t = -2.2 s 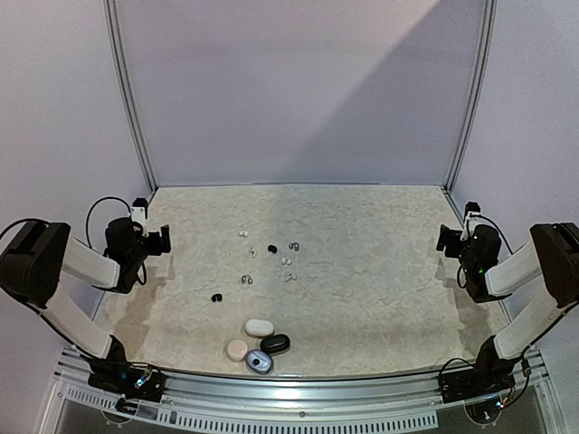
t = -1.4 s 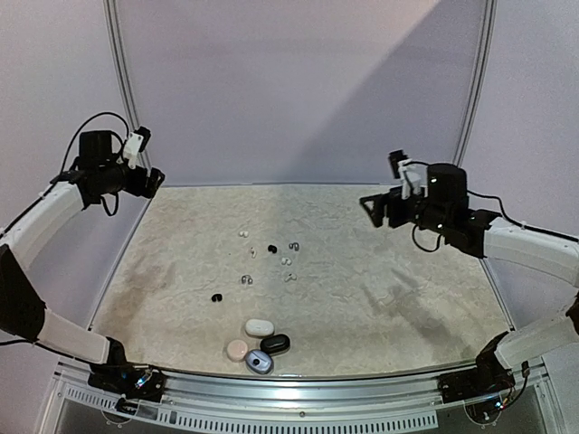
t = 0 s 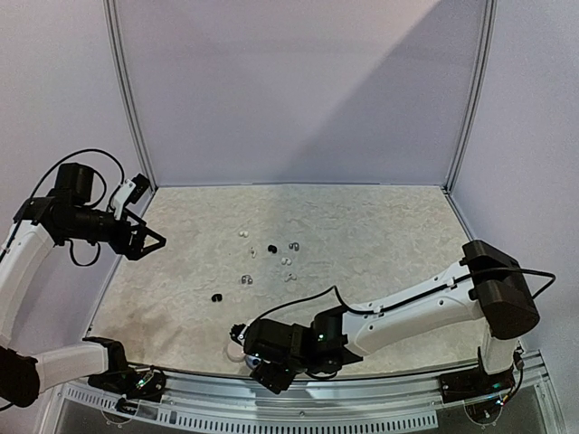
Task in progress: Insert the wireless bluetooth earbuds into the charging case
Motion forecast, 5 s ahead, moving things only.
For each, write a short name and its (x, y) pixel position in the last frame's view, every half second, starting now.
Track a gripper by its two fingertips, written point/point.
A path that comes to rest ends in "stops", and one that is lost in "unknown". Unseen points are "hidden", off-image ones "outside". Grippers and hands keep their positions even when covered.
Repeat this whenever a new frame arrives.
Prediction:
lavender charging case: (259, 362) (256, 361) (253, 362) (196, 225) (179, 220) (173, 227) (174, 239) (173, 243) stops
robot's left gripper: (145, 225)/(164, 242) (146, 224)/(165, 241) (145, 225)/(164, 241) (132, 209)/(144, 231) (161, 226)/(166, 242) (176, 232)/(177, 241) (175, 234)/(177, 240) (172, 237)/(173, 246) (172, 237)/(173, 247) (172, 237)/(173, 246) (174, 251)/(177, 268)
robot's right gripper: (257, 377)/(274, 352) (258, 380)/(272, 358) (254, 374)/(263, 357) (210, 266)/(217, 241) (190, 229)/(192, 204) (184, 245)/(182, 221) (185, 257)/(183, 215) (201, 248)/(203, 211) (187, 254)/(187, 237) (185, 249)/(185, 241) (191, 249)/(191, 240)

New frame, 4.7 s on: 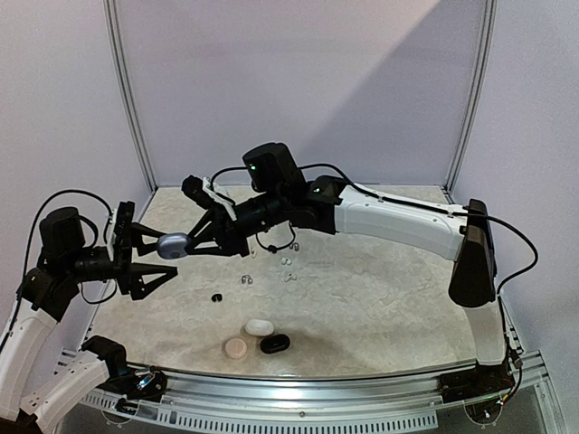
robot's left gripper: (173, 239)/(176, 271) (175, 251)/(177, 263) (174, 243)/(175, 253) (175, 246)/(176, 256) (176, 250)/(178, 261) (177, 253)/(179, 264) (181, 250)/(183, 258) (177, 247)/(180, 254) stops
robot's right gripper: (188, 250)/(188, 242) (191, 247)/(191, 238) (191, 246)/(191, 237) (189, 251)/(191, 224) (185, 246)/(189, 225) (185, 235)/(190, 217) (189, 225)/(195, 206) (253, 178)/(262, 173) (287, 230)/(293, 228) (291, 240)/(295, 238) (292, 246)/(296, 244)

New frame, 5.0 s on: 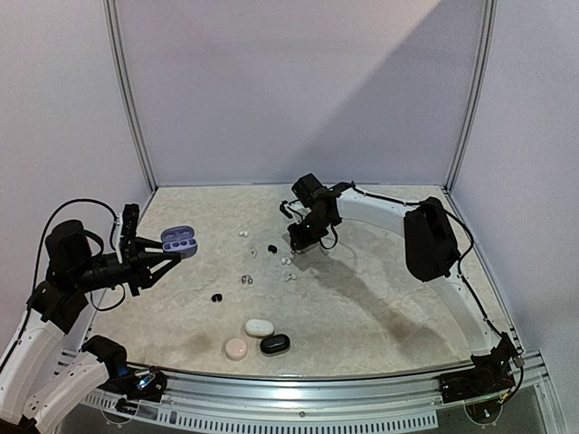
lavender charging case: (179, 242) (179, 242) (179, 242) (179, 244) (179, 245) (179, 245) (179, 245) (179, 245) (179, 245) (178, 243) (179, 230)
silver-purple earbud: (296, 250) (299, 257) (304, 262) (312, 269) (314, 269) (314, 269) (314, 269) (316, 272) (320, 272) (316, 257) (247, 208)
robot's left gripper: (176, 249)/(179, 257) (176, 249)/(179, 257) (175, 249)/(178, 258) (176, 251)/(179, 259) (176, 251)/(179, 260) (176, 252)/(179, 260) (176, 252)/(179, 260) (176, 252)/(179, 260) (176, 252)/(179, 260) (175, 252)/(179, 260) (170, 238)/(176, 246)
robot's right gripper: (292, 247)/(297, 245) (296, 254)/(301, 252) (301, 260)/(306, 257) (310, 269)/(317, 265) (306, 247)/(315, 242) (307, 258)/(311, 252) (310, 269)/(313, 264) (316, 274)/(319, 269) (322, 275)/(324, 272) (321, 269)/(324, 267) (256, 195)/(260, 192)

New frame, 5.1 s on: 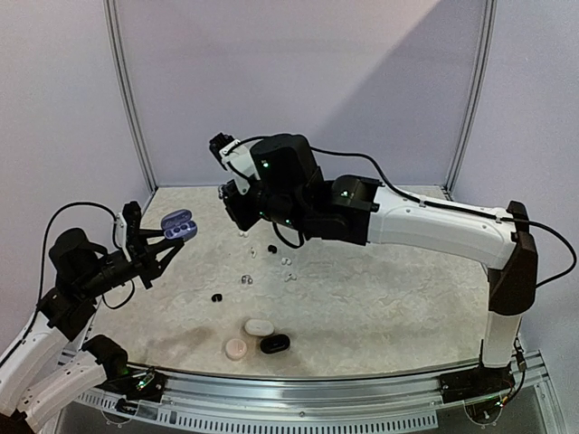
lavender charging case: (179, 226) (194, 223) (196, 216) (195, 213) (194, 213) (194, 215) (193, 217) (193, 218) (191, 218) (188, 213) (188, 212)
silver-purple earbud: (223, 192) (223, 197) (208, 196) (201, 206) (199, 209) (198, 212) (196, 214) (196, 216) (196, 217) (195, 211) (197, 208)
robot's left gripper: (176, 233)/(181, 241) (190, 230)/(196, 238) (191, 219)/(198, 226) (192, 219)/(199, 226) (190, 219)/(198, 225) (191, 222)/(198, 228) (190, 221)/(197, 227) (190, 225)/(198, 230) (188, 226)/(196, 231) (183, 217)/(191, 222) (184, 218)/(191, 225)
robot's right gripper: (226, 189)/(230, 185) (225, 196)/(228, 193) (210, 190)/(214, 187) (206, 203)/(210, 200) (207, 203)/(211, 200) (204, 204)/(208, 201) (204, 205)/(208, 202) (202, 212)/(211, 205) (202, 217)/(212, 207) (207, 228)/(218, 216) (230, 211)/(240, 197)

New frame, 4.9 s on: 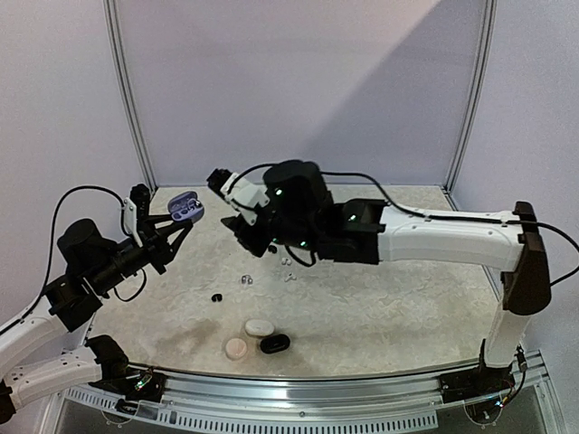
lavender charging case: (185, 208) (205, 234) (208, 240) (209, 242) (210, 244) (210, 245) (209, 244) (208, 243) stops
silver-purple earbud: (194, 204) (213, 233) (216, 239) (216, 242) (217, 244) hidden hidden (216, 242) stops
robot's left gripper: (182, 216)/(189, 222) (200, 239)/(204, 249) (204, 246)/(206, 257) (204, 247)/(206, 258) (205, 248)/(207, 259) (205, 249)/(207, 260) (204, 248)/(207, 260) stops
robot's right gripper: (224, 220)/(235, 206) (216, 217)/(218, 209) (211, 237)/(212, 231) (214, 242)/(215, 237) (216, 246)/(217, 241) (216, 251)/(218, 239) (215, 250)/(217, 238) (215, 240)/(217, 229) (217, 240)/(219, 231) (218, 244)/(221, 234) (216, 243)/(218, 235)

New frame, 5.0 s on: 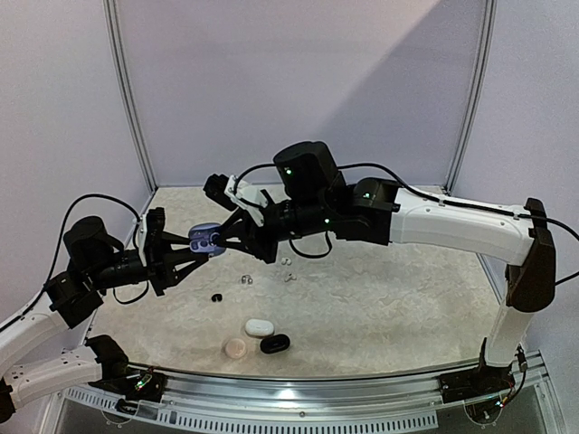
lavender charging case: (207, 240) (207, 241) (208, 241) (208, 243) (204, 240) (197, 233) (174, 218) (172, 224) stops
silver-purple earbud: (215, 239) (215, 240) (216, 243) (216, 245) (212, 242) (204, 234) (182, 218) (179, 223) stops
robot's left gripper: (203, 244)/(206, 256) (203, 244)/(206, 256) (203, 246)/(206, 257) (203, 247)/(206, 258) (200, 244)/(203, 255) (193, 240)/(197, 249) (169, 226)/(176, 231) (169, 232)/(176, 237) stops
robot's right gripper: (216, 242)/(218, 235) (216, 243)/(217, 236) (216, 242)/(216, 242) (216, 245)/(216, 244) (213, 249)/(214, 238) (213, 240)/(215, 225) (229, 198)/(236, 192) (242, 265)/(245, 262) (244, 278)/(247, 275) (245, 285)/(249, 281) (235, 283)/(244, 269)

